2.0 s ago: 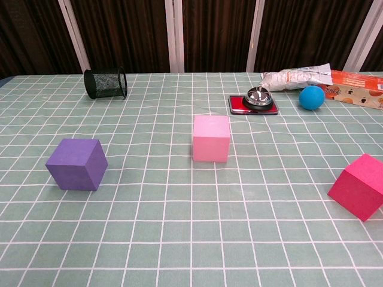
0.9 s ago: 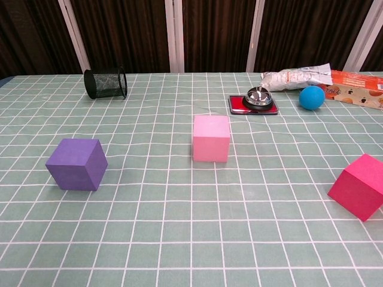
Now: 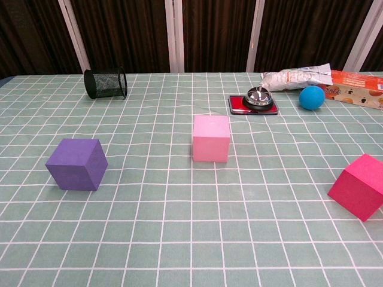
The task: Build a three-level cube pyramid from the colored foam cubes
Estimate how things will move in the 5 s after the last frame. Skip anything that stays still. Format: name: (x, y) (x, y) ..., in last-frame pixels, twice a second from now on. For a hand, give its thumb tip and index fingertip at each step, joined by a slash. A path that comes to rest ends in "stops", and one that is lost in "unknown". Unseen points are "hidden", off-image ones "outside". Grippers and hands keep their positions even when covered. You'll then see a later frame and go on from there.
purple foam cube: (77, 164) (77, 164) (77, 164) (77, 164) (77, 164) (79, 163) (86, 154) (118, 111) (153, 121) (168, 132) (169, 136)
left robot hand: outside (15, 143)/(51, 81) (47, 158)/(82, 97) (59, 164)/(94, 102) (57, 169)/(93, 108) (68, 169)/(100, 114) (77, 159)/(107, 104) (113, 114)/(138, 63) (151, 122)/(172, 77) (166, 133)/(186, 89) (168, 138)/(190, 94)

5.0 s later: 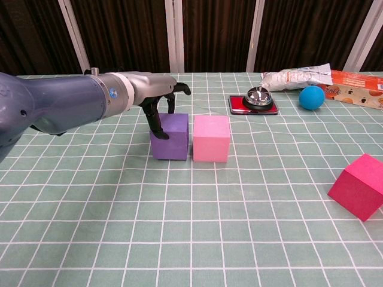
purple foam cube: (169, 136) (173, 138) (174, 139) (175, 139) (177, 139) stops
left robot hand: (168, 138)/(190, 94) (173, 139)/(194, 95) (174, 142)/(195, 97) (175, 142)/(196, 97) (178, 143)/(197, 98) (179, 144)/(198, 98) (175, 148)/(197, 101) (171, 148)/(194, 99) (148, 139)/(172, 89) (141, 135)/(164, 87) (161, 139)/(182, 96)

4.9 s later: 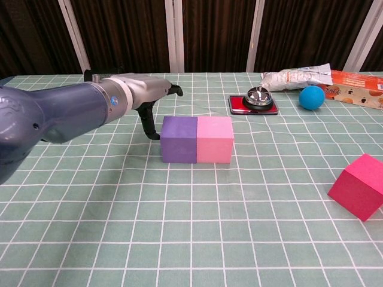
red foam cube: (362, 187) (362, 187) (362, 187) (362, 187) (362, 187) (362, 187) (362, 187) (361, 186) (355, 183) (351, 181) (350, 178)
left robot hand: (160, 138)/(181, 95) (159, 138)/(180, 95) (142, 130)/(166, 83) (60, 115)/(78, 43) outside outside outside outside outside outside outside
right robot hand: outside outside outside outside outside outside outside (382, 202)/(346, 137) (364, 199)/(332, 137) (349, 199)/(321, 139) (346, 192)/(321, 131)

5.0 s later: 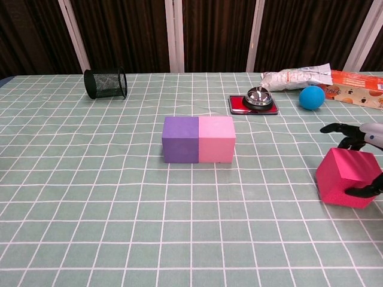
red foam cube: (349, 178) (326, 153) (300, 141) (281, 137) (272, 139) (262, 138) (257, 139) (255, 139) stops
right robot hand: (345, 191)/(321, 131) (324, 166)/(299, 112) (297, 152)/(271, 105) (277, 148)/(252, 103) (269, 149)/(243, 105) (259, 149)/(234, 104) (254, 150)/(229, 105) (251, 150)/(227, 106) stops

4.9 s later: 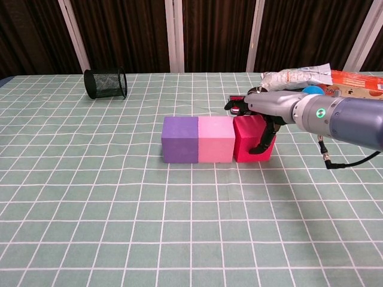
right robot hand: (250, 152)/(225, 108) (250, 146)/(226, 101) (282, 143)/(257, 93) (306, 159)/(278, 109) (323, 174)/(292, 124) (312, 180)/(282, 131) (305, 182)/(274, 131) (302, 183)/(272, 132) (303, 184)/(273, 133) (302, 186)/(272, 135) (298, 188)/(268, 138)

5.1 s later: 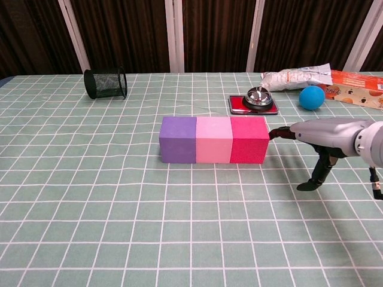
green foam cube: hidden hidden hidden hidden hidden hidden hidden (379, 164) (349, 163) (343, 168) (344, 169)
right robot hand: (297, 188)/(267, 138) (302, 188)/(271, 138) (327, 176)/(297, 125) (368, 161)/(340, 106) outside outside outside (382, 175)/(354, 120) (357, 174)/(317, 122) (352, 178)/(310, 127) (357, 181)/(319, 127)

